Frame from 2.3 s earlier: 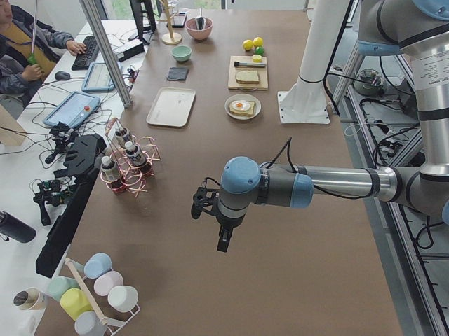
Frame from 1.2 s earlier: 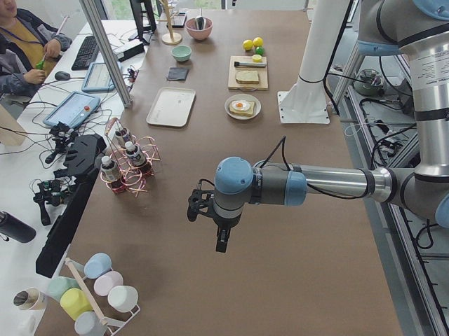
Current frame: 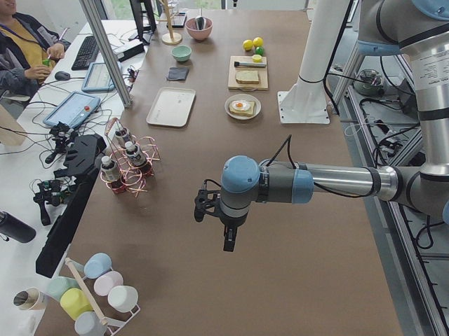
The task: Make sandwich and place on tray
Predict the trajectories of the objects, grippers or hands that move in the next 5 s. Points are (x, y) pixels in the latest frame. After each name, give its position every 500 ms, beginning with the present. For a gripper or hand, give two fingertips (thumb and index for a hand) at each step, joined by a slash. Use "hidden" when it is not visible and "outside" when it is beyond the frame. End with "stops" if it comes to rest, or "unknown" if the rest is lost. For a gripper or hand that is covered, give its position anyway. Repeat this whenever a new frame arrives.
hand on the left: (48, 66)/(51, 70) (47, 62)/(50, 65) (25, 29)/(26, 26) (14, 9)/(14, 2) (17, 11)/(19, 3) (17, 9)/(18, 2) (17, 10)/(18, 3) (18, 13)/(20, 6) (22, 17)/(25, 11) (27, 20)/(30, 17) (31, 25)/(36, 25)
robot's right gripper: (237, 9)/(236, 3) (238, 9)/(237, 3) (238, 9)/(237, 3) (239, 9)/(238, 3) (239, 9)/(238, 3) (239, 9)/(238, 3) (239, 9)/(238, 3) (238, 9)/(238, 3) (238, 10)/(237, 4) (235, 13)/(234, 8) (234, 25)/(234, 21)

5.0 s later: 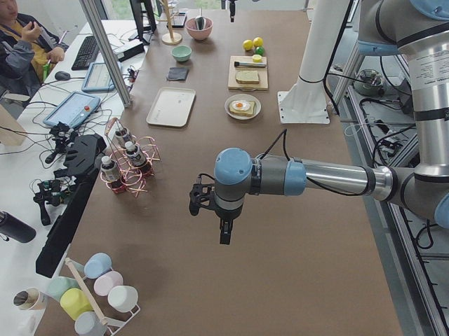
hand on the left: (31, 23)/(36, 23) (28, 62)/(30, 66) (26, 102)/(24, 108) (26, 104)/(24, 111) (26, 104)/(24, 111) (28, 103)/(25, 110) (28, 103)/(25, 110) (28, 103)/(25, 110) (28, 103)/(25, 110) (28, 103)/(25, 110) (29, 100)/(27, 107)
robot's right gripper: (234, 25)/(233, 20) (240, 39)/(239, 35) (242, 53)/(242, 49) (247, 66)/(247, 61) (249, 73)/(249, 68) (249, 75)/(249, 71) (248, 77)/(249, 72) (248, 78)/(249, 74) (248, 78)/(249, 75) (248, 76)/(248, 76) (244, 73)/(244, 72)

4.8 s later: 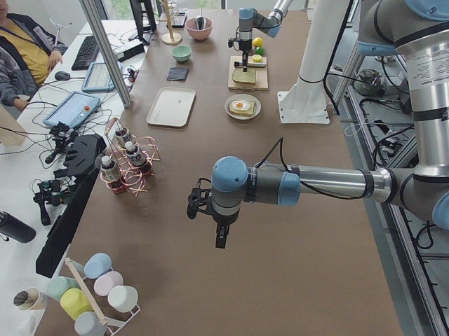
plain bread slice: (244, 76) (244, 84) (243, 93) (243, 101) (242, 102) (242, 104) (242, 104) (242, 104) (242, 104) hidden hidden
hand on the left: (28, 103)/(25, 110) (32, 94)/(32, 100) (36, 85)/(38, 91) (39, 77)/(43, 82) stops
robot's left gripper: (221, 243)/(225, 218) (220, 242)/(225, 217) (219, 242)/(224, 217) (218, 241)/(223, 216) (218, 241)/(223, 216) (219, 240)/(224, 215) (218, 222)/(222, 198) (221, 189)/(223, 168) (228, 157)/(229, 140) (238, 138)/(237, 124) (241, 129)/(240, 117)
robot's right gripper: (245, 74)/(245, 73) (241, 76)/(241, 75) (245, 88)/(245, 87) (245, 98)/(245, 98) (244, 101)/(244, 100) (244, 101)/(244, 100) (239, 95)/(240, 92) (231, 83)/(234, 79) (229, 69)/(230, 65) (232, 52)/(232, 48) (236, 41)/(236, 37)

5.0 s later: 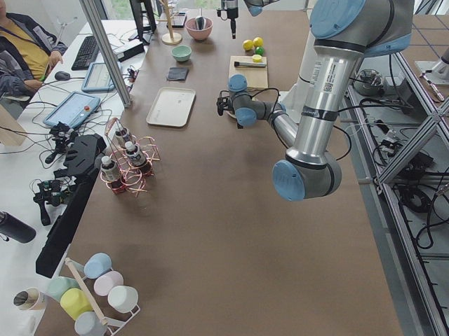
round white plate: (243, 107) (243, 107) (243, 107) (243, 107) (243, 107) (243, 107) (243, 107) (243, 107) (240, 105) (238, 104) (225, 102)
bread slice with fried egg: hidden (242, 107) (242, 107) (242, 107) (242, 107) (242, 107) (242, 107) (242, 107) (240, 105) (237, 104) (224, 102)
hand on the right: (50, 58)/(50, 65) (49, 57)/(50, 63) (48, 57)/(49, 63) (47, 58)/(49, 65) (46, 60)/(48, 66) (45, 60)/(48, 66) (45, 60)/(48, 66) (46, 60)/(48, 66) (45, 60)/(47, 66) (43, 59)/(45, 65) (41, 58)/(42, 65)
robot's left gripper: (241, 129)/(240, 117) (241, 125)/(242, 116) (243, 124)/(243, 116) (244, 124)/(244, 117) (244, 123)/(244, 117) (244, 122)/(245, 118) (244, 123)/(244, 118) (244, 123)/(244, 120) (244, 120)/(244, 119) (239, 117)/(239, 116) (224, 113)/(224, 113)
robot's right gripper: (236, 41)/(235, 37) (239, 36)/(239, 32) (240, 35)/(239, 31) stops

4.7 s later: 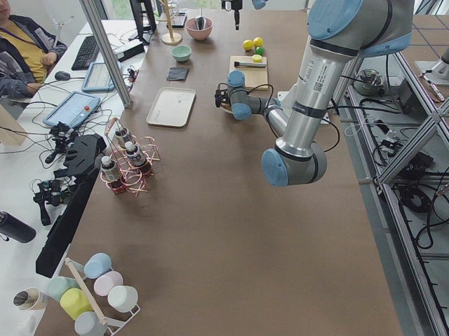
round white plate: (237, 103) (218, 101) (198, 100) (178, 101) (172, 102) (168, 104) stops
bread slice with fried egg: (236, 103) (217, 101) (197, 100) (178, 101) (171, 102) (168, 104) stops
hand on the left: (39, 84)/(41, 87) (37, 82)/(40, 86) (34, 81)/(39, 85) stops
robot's left gripper: (235, 115)/(235, 115) (216, 113)/(216, 112) (193, 113)/(193, 113) (178, 114)/(178, 114) (171, 116)/(171, 116) (169, 115)/(169, 115) (169, 115)/(169, 114) (167, 119)/(168, 107) (177, 124)/(177, 111) (193, 137)/(196, 123) (206, 168)/(213, 152)
robot's right gripper: (239, 32)/(239, 29) (239, 32)/(238, 29) (238, 32)/(238, 28) (237, 31)/(237, 27) (237, 31)/(237, 27) (238, 32)/(237, 28) (238, 32)/(237, 28) (238, 33)/(237, 29) (238, 33)/(237, 29) (237, 32)/(237, 28) (236, 21)/(235, 16)

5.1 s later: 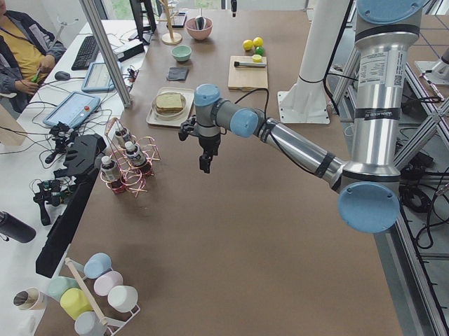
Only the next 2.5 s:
hand on the left: (33, 80)/(39, 85) (33, 80)/(38, 85) (32, 81)/(38, 85) (32, 78)/(37, 82) (29, 71)/(35, 75) (27, 63)/(32, 67)
hand on the right: (41, 62)/(40, 69) (40, 61)/(39, 69) (40, 61)/(39, 68) (44, 58)/(45, 64) (58, 53)/(62, 53) (72, 48)/(79, 42)
robot's left gripper: (208, 177)/(216, 160) (216, 209)/(224, 189) (218, 227)/(227, 206) (218, 233)/(226, 211) (218, 242)/(226, 218) (218, 247)/(226, 223)
robot's right gripper: (236, 18)/(235, 13) (239, 14)/(237, 8) (239, 13)/(238, 7) (237, 12)/(235, 6) (233, 11)/(231, 5) (232, 11)/(230, 5)

